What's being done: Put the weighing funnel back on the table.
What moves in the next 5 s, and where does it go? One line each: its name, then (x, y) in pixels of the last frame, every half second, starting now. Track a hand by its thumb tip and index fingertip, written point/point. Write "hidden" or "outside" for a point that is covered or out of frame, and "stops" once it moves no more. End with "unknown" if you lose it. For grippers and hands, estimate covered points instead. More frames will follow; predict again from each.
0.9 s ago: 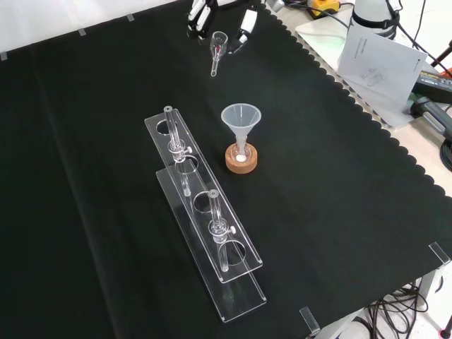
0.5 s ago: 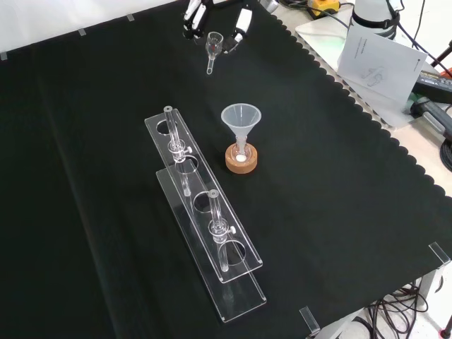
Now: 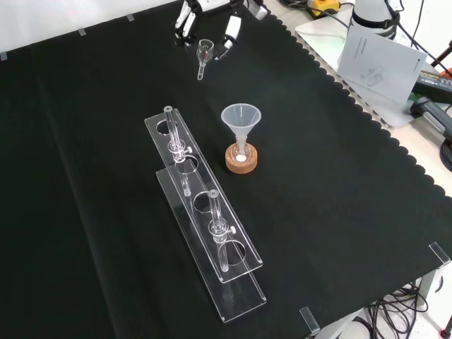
glass weighing funnel: (204, 55) (189, 70) (172, 85) (162, 100) (161, 112) (162, 119) (164, 123) (163, 124) stops
white five-fingered robot hand: (215, 59)/(189, 51) (200, 73)/(173, 66) (182, 88)/(157, 81) (174, 101)/(149, 96) (173, 111)/(146, 109) (175, 117)/(148, 117) (177, 119)/(149, 119) (177, 119)/(148, 120) (178, 120)/(150, 121) (181, 120)/(144, 123) (184, 113)/(139, 115)

